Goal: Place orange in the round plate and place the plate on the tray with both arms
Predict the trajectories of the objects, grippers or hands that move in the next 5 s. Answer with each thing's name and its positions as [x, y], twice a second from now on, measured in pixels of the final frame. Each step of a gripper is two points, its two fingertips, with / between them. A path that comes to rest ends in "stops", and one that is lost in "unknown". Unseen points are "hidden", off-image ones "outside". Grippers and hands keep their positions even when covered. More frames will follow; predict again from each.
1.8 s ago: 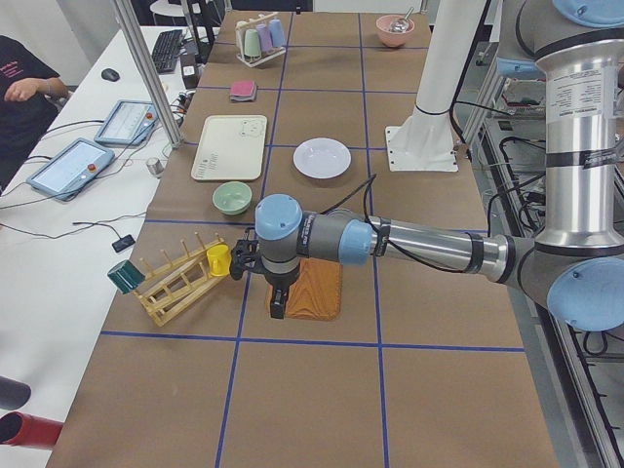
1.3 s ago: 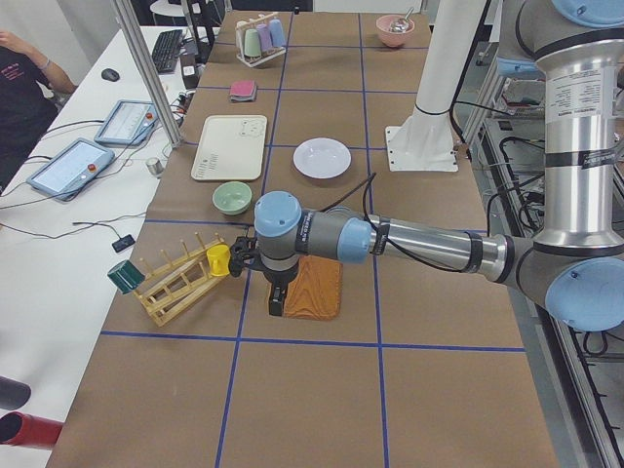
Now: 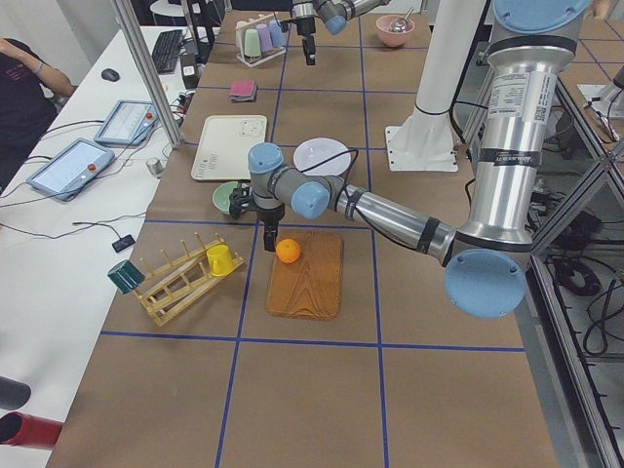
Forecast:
orange: [288, 251] [288, 251] [288, 251] [288, 251] [292, 229] [300, 196] [308, 163] [314, 149] [319, 151] [323, 154] [324, 154]
left gripper: [269, 251]/[271, 246] [271, 256]/[273, 250] [278, 260]/[280, 251] [283, 265]/[285, 251] [291, 244]/[292, 229] [300, 209]/[300, 196] [309, 173]/[308, 162] [315, 157]/[314, 147] [317, 156]/[317, 147] [320, 155]/[320, 146] [314, 154]/[315, 146]
right gripper: [312, 65]/[309, 62] [312, 85]/[312, 82] [314, 92]/[314, 88] [315, 94]/[315, 89] [318, 99]/[318, 95] [322, 108]/[322, 104] [326, 117]/[326, 113] [328, 125]/[328, 121] [328, 132]/[328, 128] [328, 140]/[328, 135] [325, 143]/[325, 138]

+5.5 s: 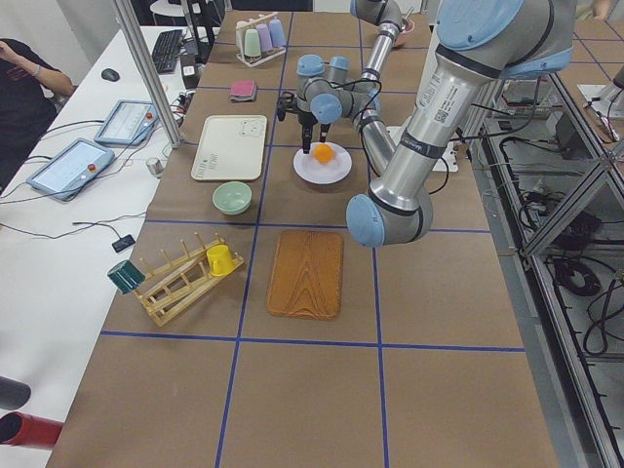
orange: [323, 153] [326, 161] [324, 164] [319, 163] [314, 163] hidden hidden hidden hidden [230, 137] [232, 139]
white round plate: [323, 163] [323, 164] [322, 163] [320, 160] [319, 157] [296, 148] [267, 137] [254, 134] [244, 131] [238, 131] [240, 135]
left gripper: [306, 153]/[307, 146] [304, 156]/[305, 148] [302, 157]/[303, 150] [299, 158]/[300, 150] [297, 158]/[298, 151] [283, 179]/[282, 173] [267, 205]/[263, 199] [263, 213]/[258, 207] [261, 217]/[256, 211] stops
right gripper: [322, 144]/[323, 140] [322, 145]/[323, 141] [321, 143]/[322, 139] [320, 138]/[320, 135] [318, 133]/[319, 131] [298, 125]/[300, 124] [274, 115]/[276, 117] [264, 111]/[266, 114] [256, 109]/[258, 112] [252, 109]/[254, 112] [255, 113]/[257, 116]

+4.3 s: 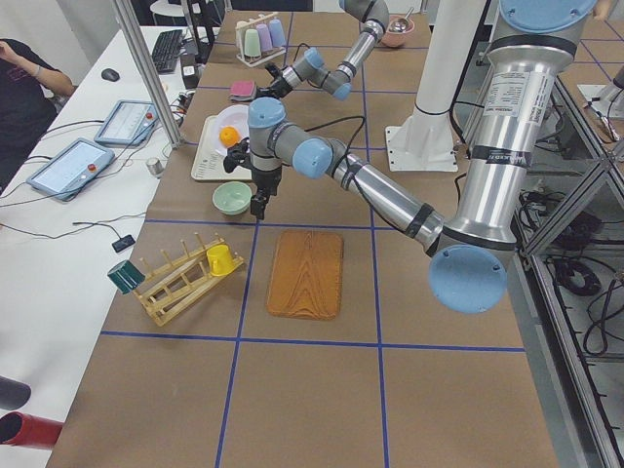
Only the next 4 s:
left gripper: [259, 219]/[254, 214] [258, 219]/[254, 214] [258, 219]/[254, 214] [264, 230]/[260, 224] [272, 244]/[268, 239] [280, 258]/[277, 253] [291, 271]/[290, 266] [302, 284]/[303, 279] [308, 292]/[310, 286]
right gripper: [251, 107]/[253, 110] [254, 112]/[256, 115] [257, 116]/[259, 119] [260, 95]/[261, 96] [263, 66]/[264, 64] [266, 36]/[266, 32] outside outside outside

